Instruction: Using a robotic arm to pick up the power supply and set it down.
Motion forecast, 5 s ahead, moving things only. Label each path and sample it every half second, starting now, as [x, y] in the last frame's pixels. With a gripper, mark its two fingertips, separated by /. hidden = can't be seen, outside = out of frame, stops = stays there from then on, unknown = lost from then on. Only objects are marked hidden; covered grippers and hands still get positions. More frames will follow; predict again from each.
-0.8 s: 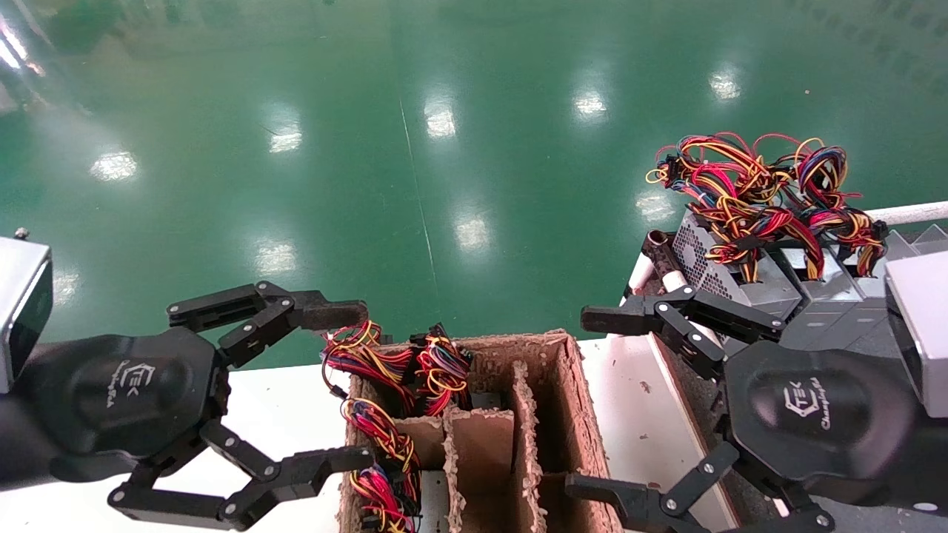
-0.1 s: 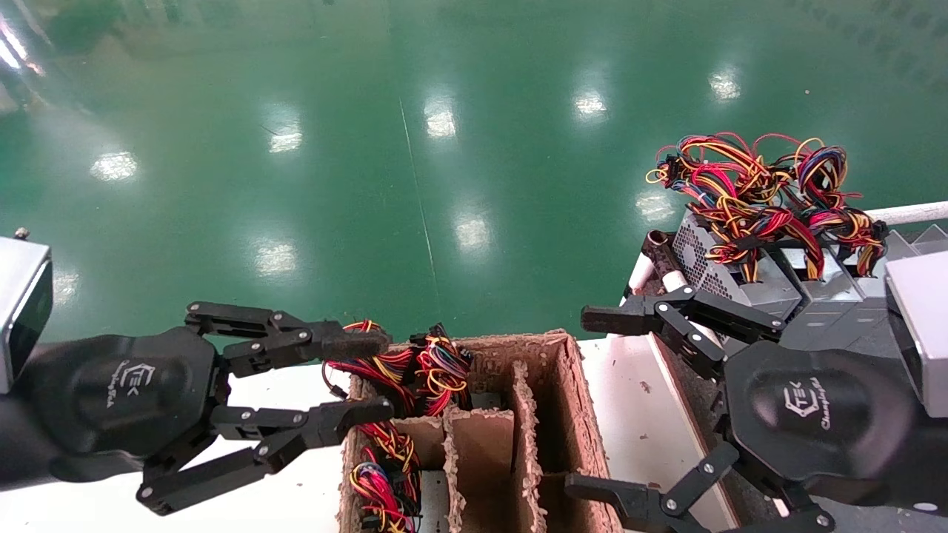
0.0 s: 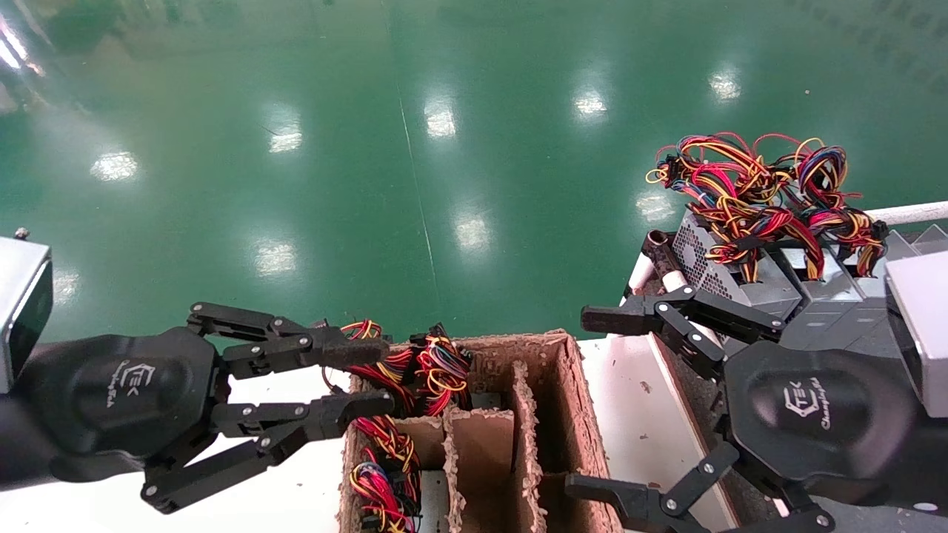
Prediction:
grey power supply with coloured cables: [412, 506] [412, 506] [412, 506] [412, 506] [412, 506] [412, 506] [412, 506] [412, 507] [414, 489] [463, 432] [620, 307]
robot's left gripper: [386, 412]/[386, 345] [391, 386]/[391, 367] [391, 385]/[391, 368] [387, 410]/[387, 347] [371, 449]/[372, 320] [359, 467]/[363, 309] stops
robot's right gripper: [572, 483]/[581, 350] [572, 483]/[581, 350] [566, 478]/[576, 351] [510, 498]/[526, 394] outside/[450, 475] outside/[405, 504] outside/[376, 500] outside/[357, 512] [354, 476]/[359, 465] [436, 325]/[440, 317] [654, 184]/[658, 176]

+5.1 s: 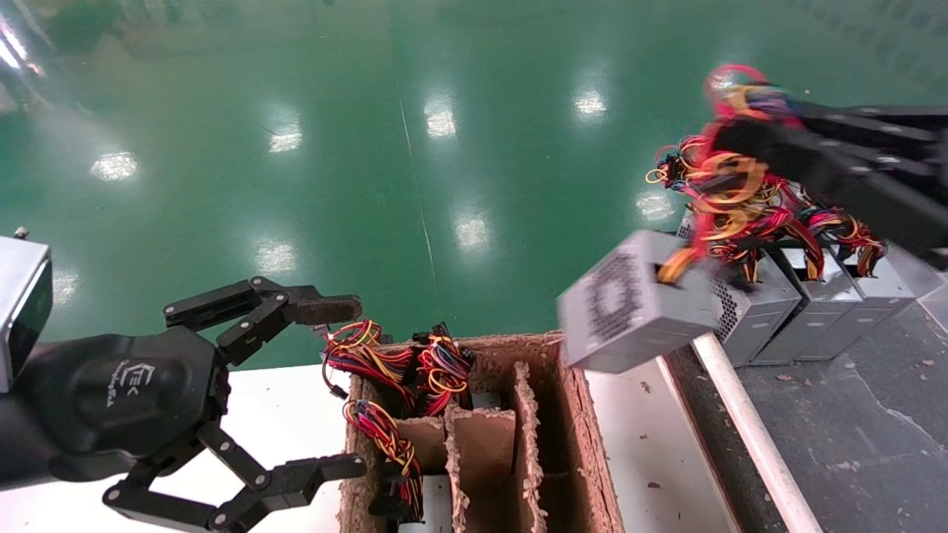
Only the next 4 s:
grey power supply with coloured cables: [662, 275] [829, 320] [834, 332] [825, 336] [805, 338] [782, 347] [770, 357] stops
robot's right gripper: [705, 172]/[709, 164] [880, 184]/[885, 176] [923, 211]/[929, 204] [901, 225]/[908, 218] [822, 230]/[828, 224] [797, 224]/[805, 215] [767, 239]/[786, 213] [708, 287]/[734, 232] [656, 345]/[677, 264]

